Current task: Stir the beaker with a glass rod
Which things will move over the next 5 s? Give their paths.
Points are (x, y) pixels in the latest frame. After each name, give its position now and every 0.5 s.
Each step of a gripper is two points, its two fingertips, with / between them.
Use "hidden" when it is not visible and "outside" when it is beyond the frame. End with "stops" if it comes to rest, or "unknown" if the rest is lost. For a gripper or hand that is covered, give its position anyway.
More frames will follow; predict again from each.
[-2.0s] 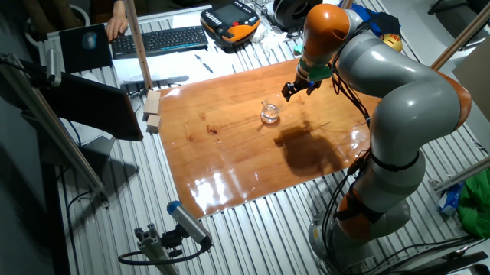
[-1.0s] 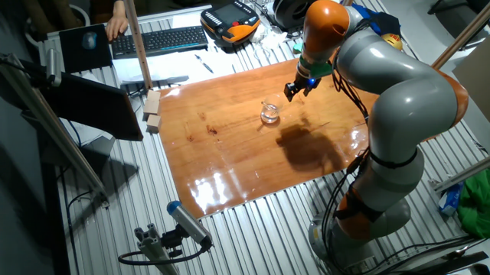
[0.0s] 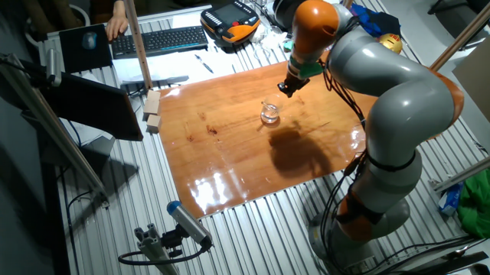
gripper: (287, 96)/(288, 96) (282, 99)/(282, 99) (277, 101)/(277, 101) (273, 104)/(273, 104) (271, 104)/(271, 104) (271, 102)/(271, 102) (270, 102)/(270, 102) (270, 102)/(270, 102) (270, 102)/(270, 102) (269, 101)/(269, 101) (266, 101)/(266, 101)

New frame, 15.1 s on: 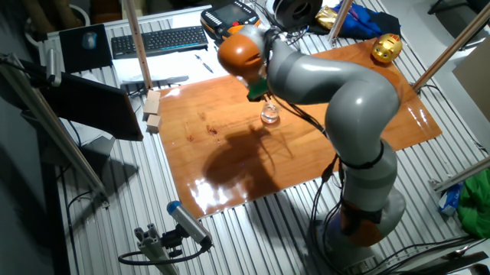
gripper: (266, 100)/(268, 98) (269, 97)/(271, 96) (271, 97)/(273, 96) (272, 98)/(274, 97) stops

